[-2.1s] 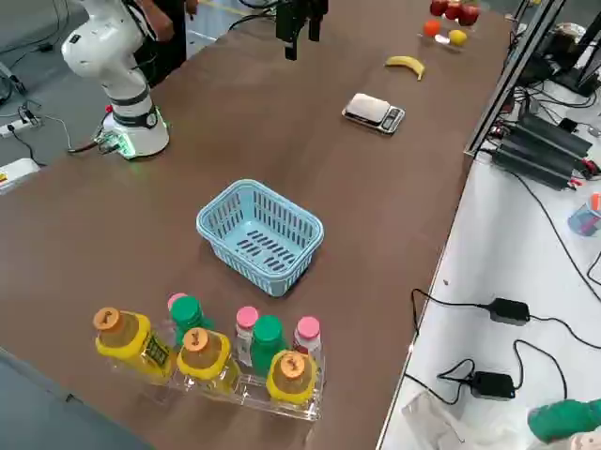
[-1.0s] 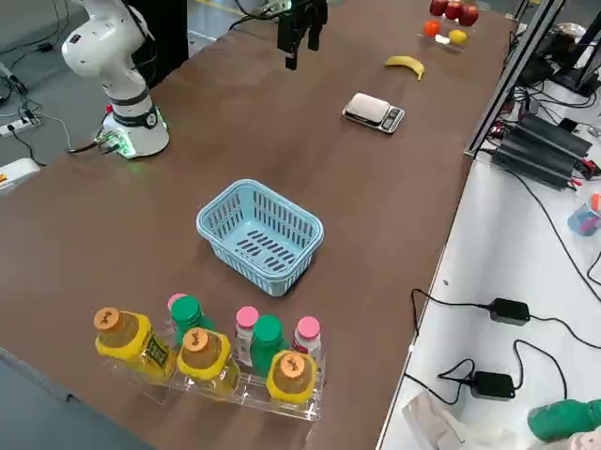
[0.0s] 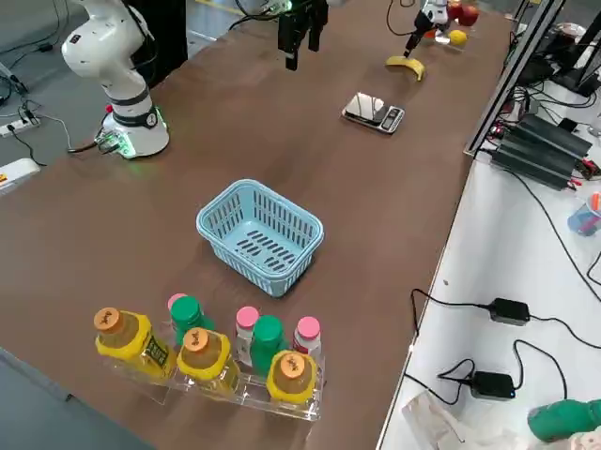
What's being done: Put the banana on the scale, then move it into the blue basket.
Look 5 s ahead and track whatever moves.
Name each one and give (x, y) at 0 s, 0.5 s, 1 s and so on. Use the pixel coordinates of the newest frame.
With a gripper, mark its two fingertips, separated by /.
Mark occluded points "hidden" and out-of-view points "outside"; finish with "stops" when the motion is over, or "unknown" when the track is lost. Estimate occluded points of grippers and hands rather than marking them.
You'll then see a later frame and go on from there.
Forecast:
yellow banana: (407, 65) (410, 60) (413, 55) (416, 51) (402, 68) (387, 85) (376, 100) stops
robot's left gripper: (407, 54)/(414, 46) (401, 64)/(407, 56) (406, 61)/(409, 58) (410, 49)/(412, 46) (383, 71)/(383, 67) (371, 97)/(371, 94) (374, 100)/(373, 93) (381, 90)/(379, 79) (413, 18)/(412, 7) outside outside
robot's right gripper: (292, 69)/(312, 52) (292, 69)/(312, 52) (292, 69)/(312, 52) (292, 69)/(312, 52) (292, 69)/(312, 52) (292, 70)/(312, 52) (292, 70)/(312, 52) (293, 70)/(313, 52) (325, 51)/(339, 33) (380, 46)/(390, 31) (381, 77)/(387, 63)

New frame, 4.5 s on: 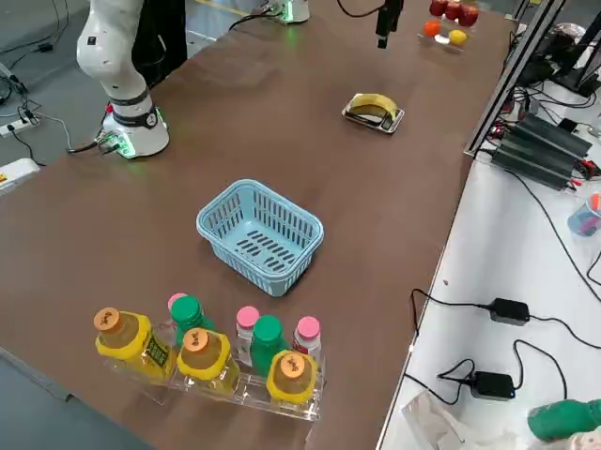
yellow banana: (375, 102) (375, 102) (375, 102) (375, 102) (376, 101) (382, 98) (365, 107) (334, 125) (292, 177) (268, 216) (270, 232)
robot's right gripper: (380, 46)/(390, 31) (381, 77)/(387, 63) (381, 93)/(384, 79) (380, 101)/(382, 88) (378, 110)/(380, 98) (381, 106)/(382, 101) (396, 102)/(397, 98) (338, 128)/(340, 123) (278, 192)/(282, 186) (273, 211)/(278, 203) (269, 217)/(283, 193)

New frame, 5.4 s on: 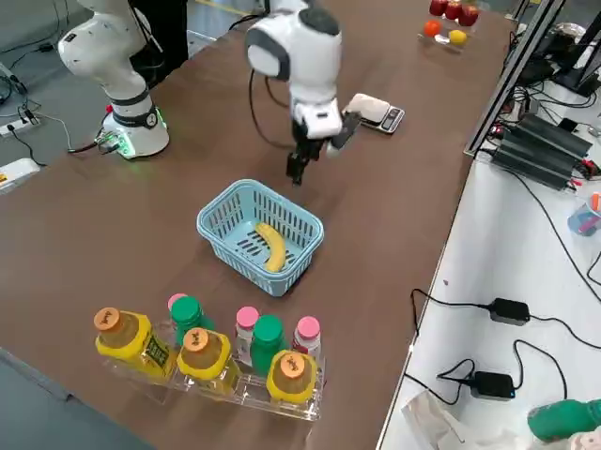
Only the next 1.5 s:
robot's right gripper: (297, 182)/(313, 160) (309, 73)/(327, 54) (283, 35)/(303, 17) (282, 49)/(302, 31)

